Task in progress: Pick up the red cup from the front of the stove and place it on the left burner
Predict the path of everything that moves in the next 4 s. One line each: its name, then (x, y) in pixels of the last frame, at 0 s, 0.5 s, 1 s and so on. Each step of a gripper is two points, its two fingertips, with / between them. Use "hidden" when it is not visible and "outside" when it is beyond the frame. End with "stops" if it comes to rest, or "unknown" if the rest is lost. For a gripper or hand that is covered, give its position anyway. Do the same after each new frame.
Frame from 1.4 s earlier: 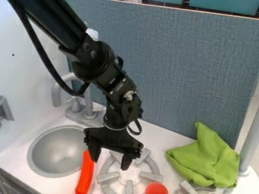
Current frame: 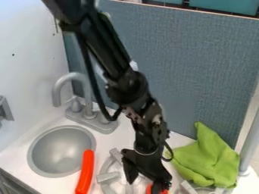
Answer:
red cup: (156, 192) (156, 192) (156, 192) (145, 181) (135, 171) (131, 164) stops
black robot gripper: (130, 183)/(155, 192) (137, 190)/(154, 192) (143, 192)/(151, 192) (131, 180)/(138, 181) (123, 170)/(129, 171) (119, 164)/(125, 164) (116, 161)/(125, 162) (113, 154)/(129, 159) (110, 147)/(133, 155)

